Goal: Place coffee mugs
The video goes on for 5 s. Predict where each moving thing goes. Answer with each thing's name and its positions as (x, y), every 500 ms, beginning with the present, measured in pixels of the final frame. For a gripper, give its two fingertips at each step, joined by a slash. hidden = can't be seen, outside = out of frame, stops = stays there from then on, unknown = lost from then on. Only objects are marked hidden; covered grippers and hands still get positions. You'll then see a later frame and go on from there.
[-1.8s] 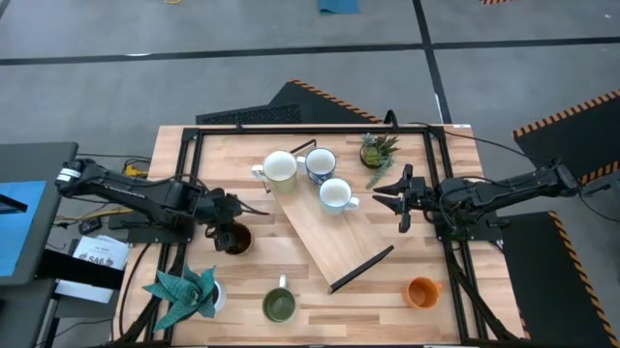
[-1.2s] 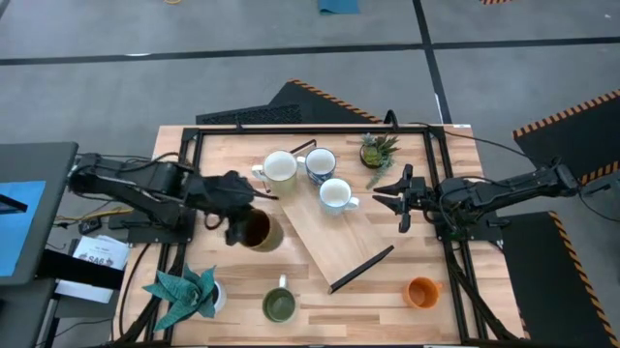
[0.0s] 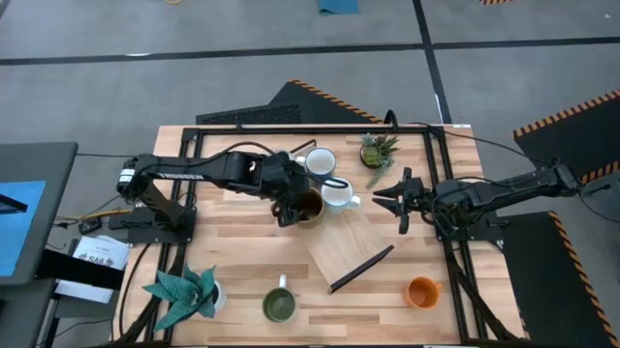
robot's left gripper: (300, 188)/(301, 195) (295, 176)/(297, 184) (271, 184)/(272, 193) (252, 200)/(252, 209) (253, 204)/(253, 213) stops
robot's right gripper: (372, 200)/(373, 193) (373, 198)/(373, 191) (373, 197)/(374, 190) (374, 193)/(374, 186) (385, 222)/(385, 216) (415, 282)/(418, 276) (416, 285)/(418, 278) stops

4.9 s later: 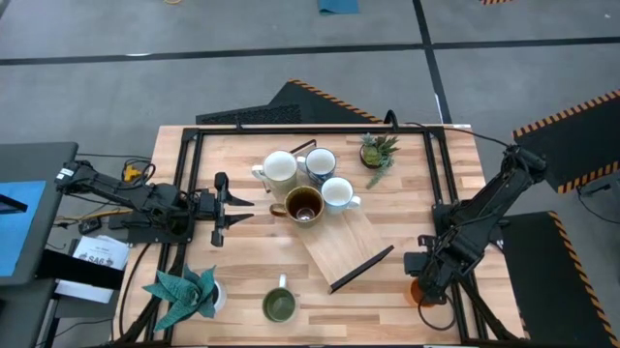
orange mug: (422, 292) (422, 292) (405, 299) (363, 262) (365, 232) stops
robot's left gripper: (254, 205)/(253, 213) (254, 205)/(253, 213) (254, 205)/(253, 213) (254, 205)/(253, 213) (254, 205)/(253, 213) (254, 205)/(253, 213) (254, 206)/(254, 214) (254, 206)/(254, 214) (254, 206)/(254, 214) (264, 236)/(261, 245) (270, 276)/(266, 285)
robot's right gripper: (420, 281)/(420, 274) (420, 281)/(421, 276) (413, 294)/(413, 292) (367, 239)/(367, 236) (372, 221)/(372, 219) (368, 227)/(370, 219) (380, 214)/(382, 205) (406, 202)/(409, 195) (382, 209)/(382, 201) stops

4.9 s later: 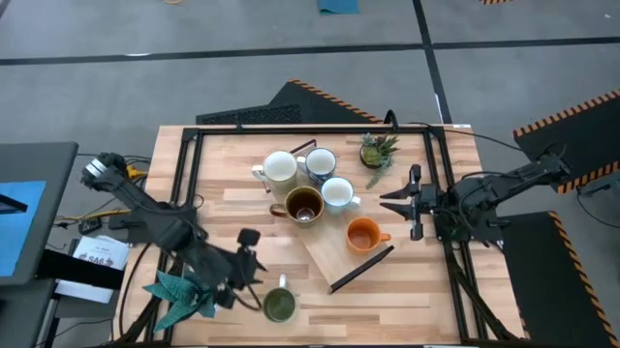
white mug with green interior: (280, 304) (280, 304) (280, 304) (283, 303) (286, 302) (289, 302) (305, 272) (316, 257) (322, 251) (327, 244) (328, 243)
robot's left gripper: (268, 271)/(265, 280) (280, 277)/(278, 294) (277, 283)/(278, 299) (275, 283)/(276, 296) (269, 288)/(269, 288) (289, 283)/(289, 283) (309, 251)/(309, 251) (321, 237)/(321, 237) (325, 233)/(324, 234) (327, 221)/(325, 228) (300, 200)/(299, 207)

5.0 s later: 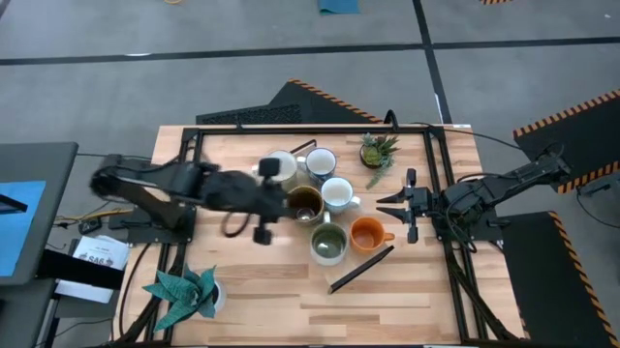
robot's left gripper: (300, 200)/(299, 207) (245, 195)/(245, 195) (234, 209)/(234, 209) (239, 214)/(239, 214) (242, 205)/(242, 205) stops

